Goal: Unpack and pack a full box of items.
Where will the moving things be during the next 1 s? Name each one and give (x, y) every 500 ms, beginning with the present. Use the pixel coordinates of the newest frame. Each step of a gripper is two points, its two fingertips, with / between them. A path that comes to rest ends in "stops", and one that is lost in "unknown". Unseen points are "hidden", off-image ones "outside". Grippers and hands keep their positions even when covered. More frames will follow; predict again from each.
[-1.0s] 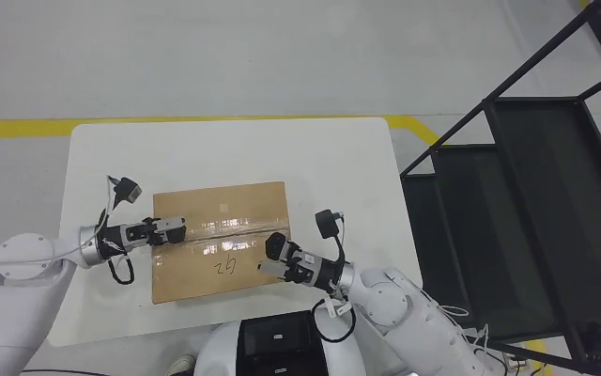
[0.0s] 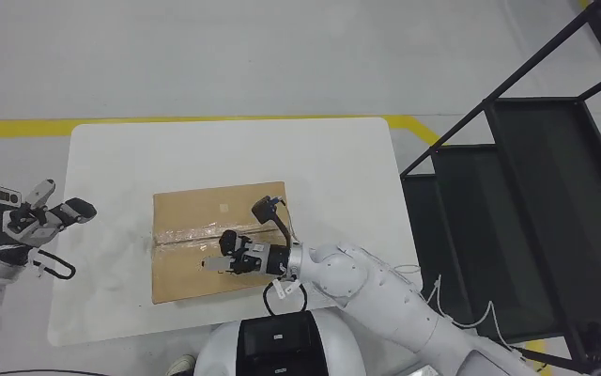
robot's left gripper: (92, 200)/(46, 182) (105, 205)/(70, 188) (105, 209)/(74, 191)
robot's right gripper: (203, 264)/(222, 240) (187, 245)/(213, 231) (239, 237)/(260, 227)

